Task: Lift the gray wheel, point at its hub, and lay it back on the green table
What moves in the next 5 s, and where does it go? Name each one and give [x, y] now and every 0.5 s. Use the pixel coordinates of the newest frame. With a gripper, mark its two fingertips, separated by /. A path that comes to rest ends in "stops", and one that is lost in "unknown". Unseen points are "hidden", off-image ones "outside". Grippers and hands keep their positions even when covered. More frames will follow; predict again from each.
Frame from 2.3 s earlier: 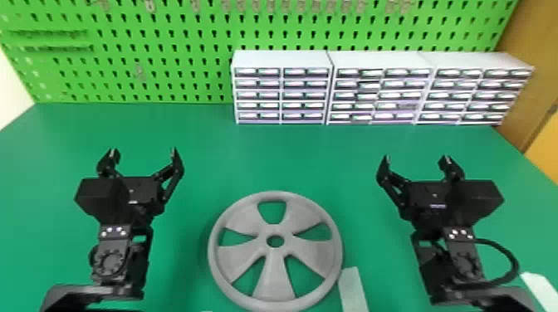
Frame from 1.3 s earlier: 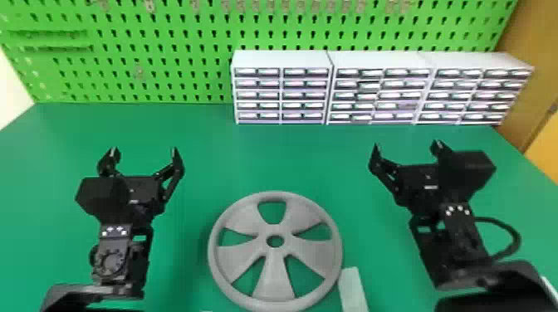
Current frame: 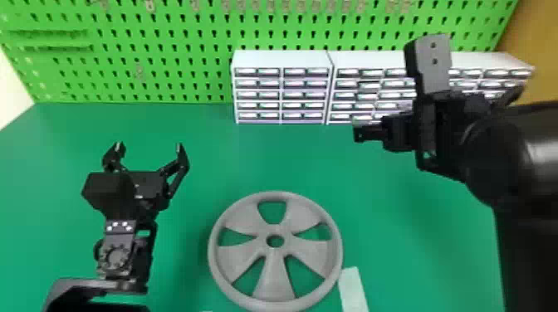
robot's left gripper: [126, 141]/[180, 142] [132, 139]/[185, 142] [135, 139]/[188, 142] [140, 139]/[192, 143] [144, 139]/[196, 143] [155, 143]/[205, 148] [163, 146]/[212, 151] stops
robot's right gripper: [358, 127]/[407, 118] [334, 144]/[378, 135] [328, 155]/[370, 144] [323, 171]/[363, 160] [320, 185]/[358, 173] [319, 205]/[356, 193] [318, 223]/[355, 210] [315, 228]/[351, 216] [315, 232]/[349, 220] [325, 231]/[337, 226] [327, 228]/[331, 226]

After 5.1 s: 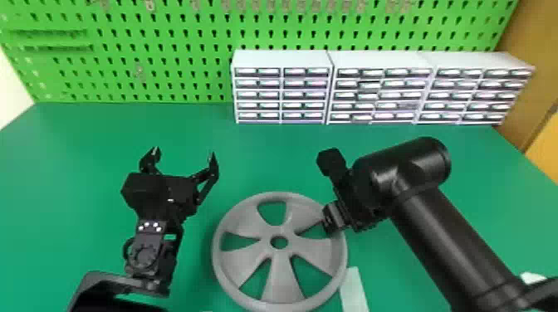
gray five-spoke wheel: [279, 249] [281, 225] [284, 202] [289, 176] [298, 148] [308, 123] [318, 117] [318, 114] [319, 107] [324, 99] [324, 93]
robot's left gripper: [163, 147]/[212, 152] [162, 148]/[212, 153] [162, 149]/[212, 153] [162, 149]/[212, 154] [162, 150]/[212, 154] [162, 149]/[212, 153] [162, 149]/[212, 153] [165, 149]/[215, 152] [178, 141]/[230, 146] [191, 134]/[244, 145] [204, 130]/[247, 145]
robot's right gripper: [327, 228]/[331, 226] [327, 219]/[331, 218] [332, 189]/[336, 188] [338, 163]/[342, 163] [345, 138]/[350, 138] [368, 113]/[373, 113] [387, 101]/[393, 101] [382, 103]/[388, 103] [384, 93]/[390, 92] [388, 85]/[393, 84] [389, 78]/[395, 77]

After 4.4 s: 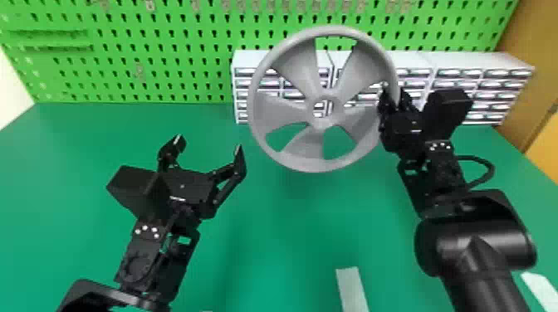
gray five-spoke wheel: [323, 100] [324, 94] [323, 95] [320, 94] [313, 96] [302, 99] [289, 101] [285, 100] stops
robot's left gripper: [189, 136]/[242, 145] [197, 133]/[247, 149] [226, 126]/[240, 130] [242, 125]/[243, 125] [262, 113]/[263, 113] [278, 111]/[279, 111] [296, 113]/[296, 113] [292, 113]/[293, 114] stops
robot's right gripper: [387, 86]/[393, 85] [389, 78]/[395, 77] [387, 79]/[393, 78] [384, 78]/[390, 78] [377, 79]/[382, 79] [364, 81]/[369, 80] [351, 81]/[357, 80] stops

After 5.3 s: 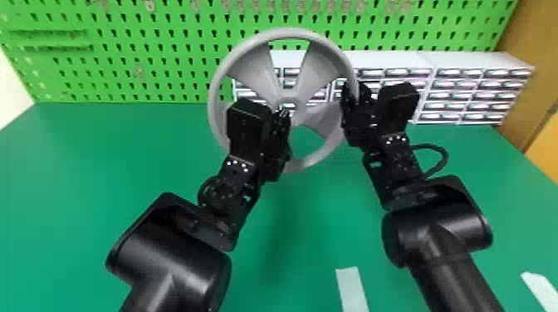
gray five-spoke wheel: [282, 101] [281, 103] [282, 103] [294, 99] [300, 97] [302, 99] [303, 104] [309, 113] [310, 137] [310, 150] [310, 162]
robot's left gripper: [288, 113]/[289, 113] [301, 123]/[301, 123] [295, 122]/[296, 123] [273, 118]/[274, 118] [236, 115]/[236, 115] [218, 116]/[218, 116] [211, 117]/[212, 118] [210, 117]/[211, 117] [210, 117]/[211, 117] stops
robot's right gripper: [347, 80]/[353, 79] [345, 81]/[350, 80] [347, 82]/[353, 81] [358, 79]/[363, 78] [364, 77]/[370, 76] [366, 79]/[372, 78] [367, 87]/[372, 86] [370, 105]/[375, 105] [369, 131]/[375, 131] [369, 151]/[374, 151] [370, 156]/[375, 156]

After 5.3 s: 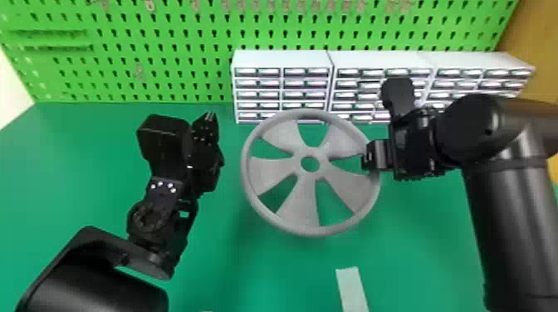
gray five-spoke wheel: [310, 170] [305, 190] [301, 208] [298, 218] [299, 221] stops
robot's right gripper: [366, 163]/[371, 163] [357, 182]/[362, 182] [353, 197]/[358, 197] [349, 208]/[354, 208] [350, 214]/[354, 214] [337, 213]/[363, 212] [334, 212]/[372, 211] [343, 187]/[382, 189] [359, 154]/[399, 160] [380, 135]/[424, 142] [397, 118]/[446, 125]

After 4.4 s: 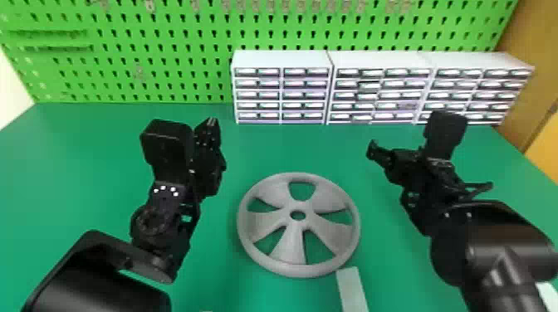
robot's left gripper: [217, 120]/[218, 121] [216, 123]/[217, 123] [208, 126]/[209, 126] [196, 123]/[203, 124] [173, 131]/[214, 133] [164, 136]/[221, 139] [161, 131]/[219, 134] [152, 68]/[214, 73] outside outside outside
robot's right gripper: [376, 140]/[419, 146] [395, 119]/[444, 127] [387, 124]/[436, 130] [387, 130]/[436, 134] [386, 129]/[436, 134] [386, 129]/[436, 133] [390, 127]/[441, 131] [409, 74]/[465, 77] outside outside outside

